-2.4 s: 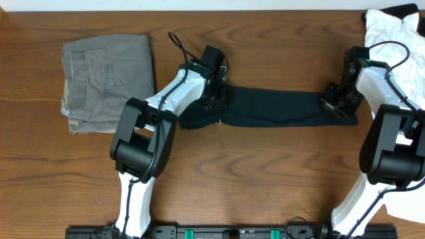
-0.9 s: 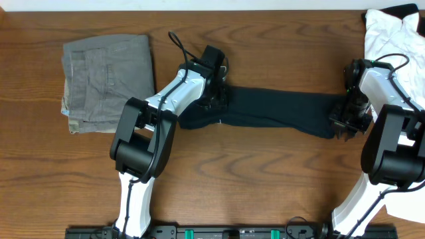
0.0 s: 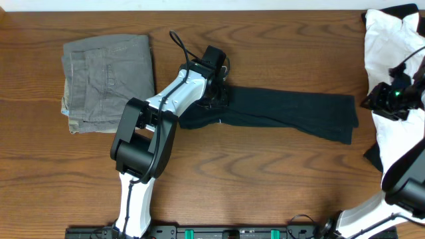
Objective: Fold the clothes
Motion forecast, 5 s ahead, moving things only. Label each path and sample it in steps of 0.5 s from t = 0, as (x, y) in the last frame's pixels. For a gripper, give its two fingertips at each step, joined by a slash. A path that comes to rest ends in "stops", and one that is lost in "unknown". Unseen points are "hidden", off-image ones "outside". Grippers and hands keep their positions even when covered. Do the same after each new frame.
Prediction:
robot's right gripper: (362, 104)/(372, 110) (352, 106)/(361, 110) (345, 103)/(353, 106) (351, 97)/(361, 101) (345, 106)/(354, 109) (344, 105)/(352, 109) (346, 103)/(353, 106) (343, 105)/(349, 107) (343, 104)/(345, 105) (345, 101)/(347, 102) (348, 96)/(348, 96)

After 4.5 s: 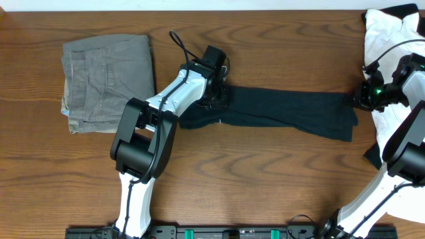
dark teal garment: (269, 110) (269, 108) (268, 106) (267, 106) (267, 106) (267, 106) (267, 106) (267, 106) (267, 106) (289, 104) (292, 102)
robot's left gripper: (227, 100)/(229, 100) (227, 100)/(229, 100) (227, 100)/(229, 100) (224, 87)/(228, 88) (216, 49)/(227, 51) (203, 51)/(214, 52) (199, 54)/(211, 54) (198, 55)/(210, 56) (197, 55)/(209, 56) (178, 60)/(190, 60) (169, 60)/(181, 60)
robot's right gripper: (345, 101)/(347, 102) (348, 96)/(348, 96) (349, 87)/(354, 89) (347, 92)/(357, 95) (333, 100)/(346, 101) (340, 98)/(353, 99) (340, 101)/(353, 103) (339, 100)/(352, 102) (344, 101)/(344, 101) (369, 99)/(369, 99) (378, 84)/(378, 84)

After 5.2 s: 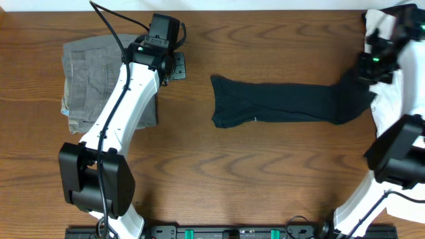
dark teal garment: (291, 101) (268, 101) (264, 101) (264, 101) (264, 101) (264, 101) (264, 101) (264, 101) (273, 101) (303, 96) (297, 98)
robot's right gripper: (353, 79)/(353, 79) (295, 73)/(295, 73) (265, 85)/(274, 85) (278, 78)/(285, 78) (302, 92)/(310, 93) (327, 91)/(338, 94) (313, 100)/(325, 103) (312, 102)/(315, 103) (323, 102)/(323, 102) (358, 87)/(358, 87) (325, 77)/(325, 77)

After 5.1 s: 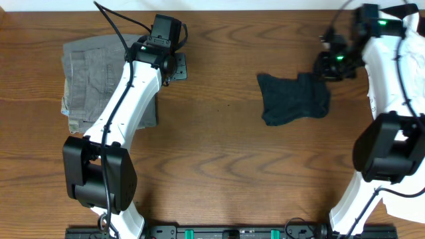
dark teal garment: (294, 98) (276, 102) (272, 102) (268, 103) (268, 103) (268, 103) (268, 103) (269, 103) (267, 103) stops
robot's left gripper: (167, 62)/(184, 61) (166, 62)/(186, 61) (168, 62)/(184, 61) (176, 61)/(177, 61) (224, 82)/(225, 82) (246, 93)/(247, 93) (252, 105)/(253, 105) (252, 105)/(252, 105) (252, 105)/(252, 105) (252, 105)/(252, 105) (247, 101)/(248, 100)
robot's right gripper: (314, 78)/(314, 78) (281, 89)/(281, 89) (274, 90)/(274, 90) (269, 88)/(269, 88) (269, 87)/(269, 87) (269, 88)/(269, 88) (269, 89)/(269, 89) (269, 93)/(269, 93) (265, 94)/(265, 94) (255, 96)/(255, 96) (254, 99)/(254, 99)

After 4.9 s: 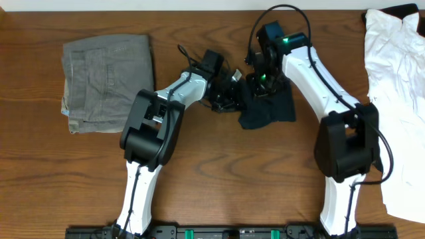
robot's left gripper: (251, 104)/(252, 104) (224, 73)/(226, 72) (217, 75)/(219, 75) (225, 77)/(225, 77) (263, 82)/(264, 82) (258, 85)/(259, 85) (257, 87)/(257, 87) (259, 70)/(262, 71) (254, 80)/(257, 80) (256, 68)/(259, 68) (260, 82)/(263, 82)
robot's right gripper: (254, 98)/(254, 98) (252, 94)/(252, 94) (233, 101)/(242, 99) (265, 80)/(265, 80) (285, 80)/(285, 80) (283, 84)/(283, 84) (282, 80)/(283, 80) (288, 84)/(290, 84) (280, 121)/(282, 121) (280, 121)/(282, 122) (285, 81)/(293, 81)

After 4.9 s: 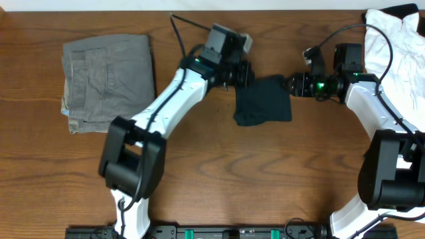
dark teal garment: (263, 100) (263, 100) (263, 101) (261, 101) (261, 102) (261, 102) (256, 102) (249, 102) (245, 102) stops
robot's left gripper: (259, 71)/(262, 71) (262, 103)/(263, 103) (257, 113)/(258, 113) (252, 98)/(257, 99) (237, 82)/(254, 85) (235, 98)/(251, 101) (233, 96)/(249, 100) (221, 93)/(236, 99) (231, 81)/(250, 83) (227, 97)/(245, 99) (224, 94)/(242, 95)
robot's right gripper: (282, 83)/(290, 84) (286, 79)/(289, 79) (282, 84)/(282, 84) (279, 67)/(281, 68) (316, 71)/(333, 86) (328, 84)/(348, 100) stops

